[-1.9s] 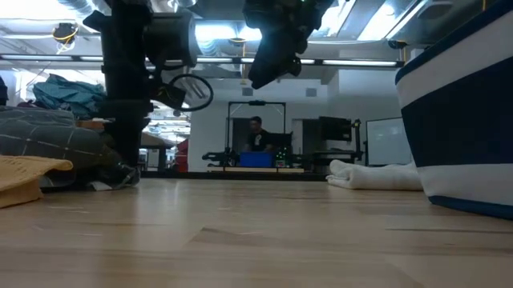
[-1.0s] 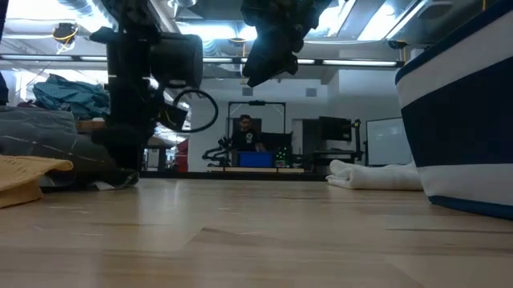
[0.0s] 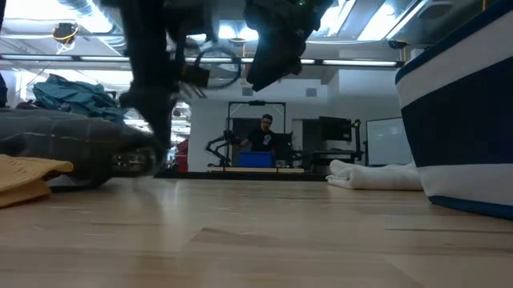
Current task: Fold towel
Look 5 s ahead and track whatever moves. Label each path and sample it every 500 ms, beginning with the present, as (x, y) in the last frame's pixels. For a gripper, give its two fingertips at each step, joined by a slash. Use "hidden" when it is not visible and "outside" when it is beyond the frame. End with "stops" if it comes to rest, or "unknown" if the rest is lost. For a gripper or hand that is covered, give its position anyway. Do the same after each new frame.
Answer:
gray checked towel: (68, 146) (130, 136) (167, 130) (167, 130) (168, 130) (175, 130) (216, 124) (225, 127) stops
robot's left gripper: (169, 142)/(169, 142) (196, 58)/(196, 58) (195, 40)/(195, 40) (195, 39)/(195, 39) (195, 35)/(195, 35) (192, 30)/(193, 30) (195, 16)/(195, 11) (203, 24)/(204, 22) (204, 32)/(206, 30) (201, 41)/(205, 44) (195, 44)/(196, 48)
robot's right gripper: (249, 83)/(255, 91) (254, 86)/(258, 94) (237, 78)/(245, 82) (231, 91)/(238, 96) (230, 100)/(233, 100) (256, 77)/(256, 77) (269, 5)/(269, 5) outside outside outside outside

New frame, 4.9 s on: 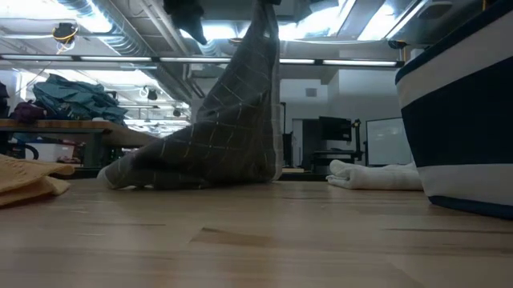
gray checked towel: (223, 128) (229, 127) (230, 122) (232, 110) (241, 103) (252, 102) (263, 103) (285, 116) (341, 156) (353, 164) (343, 161)
robot's left gripper: (196, 46)/(198, 50) (170, 32)/(167, 31) outside outside (120, 15)/(120, 12) (140, 52)/(139, 48) (140, 127)/(141, 121) (151, 107)/(149, 91) (171, 109)/(170, 96) (219, 153)/(223, 145) (237, 155)/(238, 148)
robot's right gripper: outside outside (261, 6)/(261, 6) outside outside outside outside outside outside outside outside

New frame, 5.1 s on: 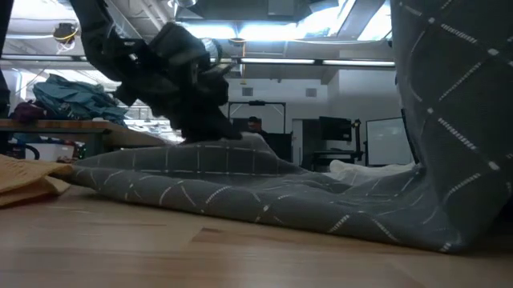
gray checked towel: (341, 160) (302, 158) (264, 156) (271, 156) (289, 156) (293, 160) (293, 166) stops
robot's left gripper: (237, 141)/(237, 139) (182, 25)/(182, 25) outside outside outside outside outside outside (110, 122)/(109, 121) (135, 170)/(135, 170) (152, 191)/(152, 191)
robot's right gripper: outside outside (357, 22)/(357, 23) outside outside outside outside outside outside outside outside

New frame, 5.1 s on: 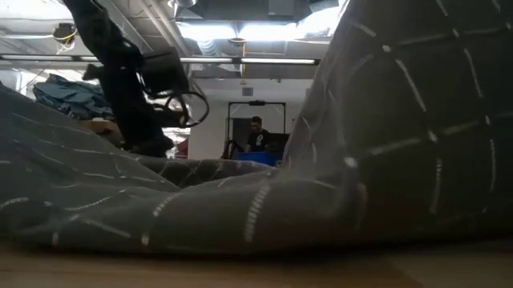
gray checked towel: (293, 168) (308, 143) (303, 138) (301, 136) (301, 136) (301, 136) (296, 134) (285, 136) (277, 151) (268, 166) (265, 174)
robot's left gripper: (157, 189)/(157, 189) (159, 184)/(159, 184) (164, 170)/(164, 170) (142, 141)/(143, 141) (110, 149)/(115, 139) (109, 163)/(115, 152) (92, 160)/(93, 154) (44, 105)/(44, 104) outside outside outside

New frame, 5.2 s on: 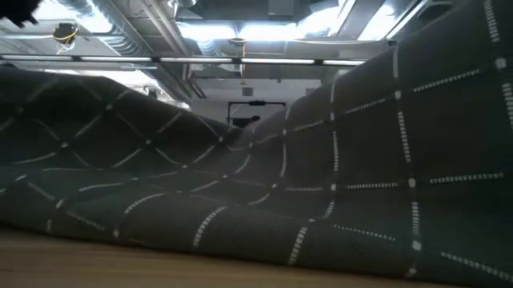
gray checked towel: (265, 176) (265, 188) (265, 188) (263, 188) (261, 188) (259, 166) (249, 159) (244, 164) stops
robot's left gripper: outside outside outside outside outside outside outside outside outside outside (108, 91)/(93, 74)
robot's right gripper: outside (304, 29)/(304, 45) (242, 97)/(250, 108) (244, 129)/(250, 146) (249, 185)/(257, 197) (244, 196)/(246, 198) (250, 193)/(253, 195) (252, 193)/(255, 195) (252, 193)/(255, 195) (252, 194)/(255, 195) (246, 190)/(249, 192)

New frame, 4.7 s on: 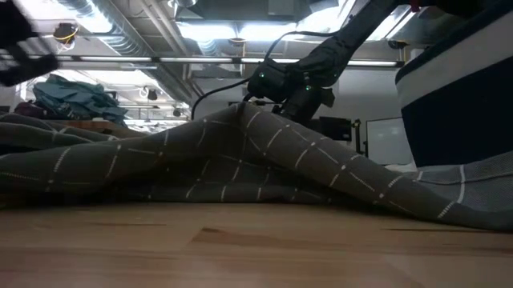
robot's left gripper: outside (143, 117)/(132, 105) (162, 151)/(157, 144) (123, 185)/(117, 185) (143, 170)/(143, 171) (150, 142)/(152, 132) (141, 138)/(138, 127) (142, 150)/(137, 142) (153, 136)/(148, 124) (162, 95)/(160, 89) (141, 155)/(140, 158)

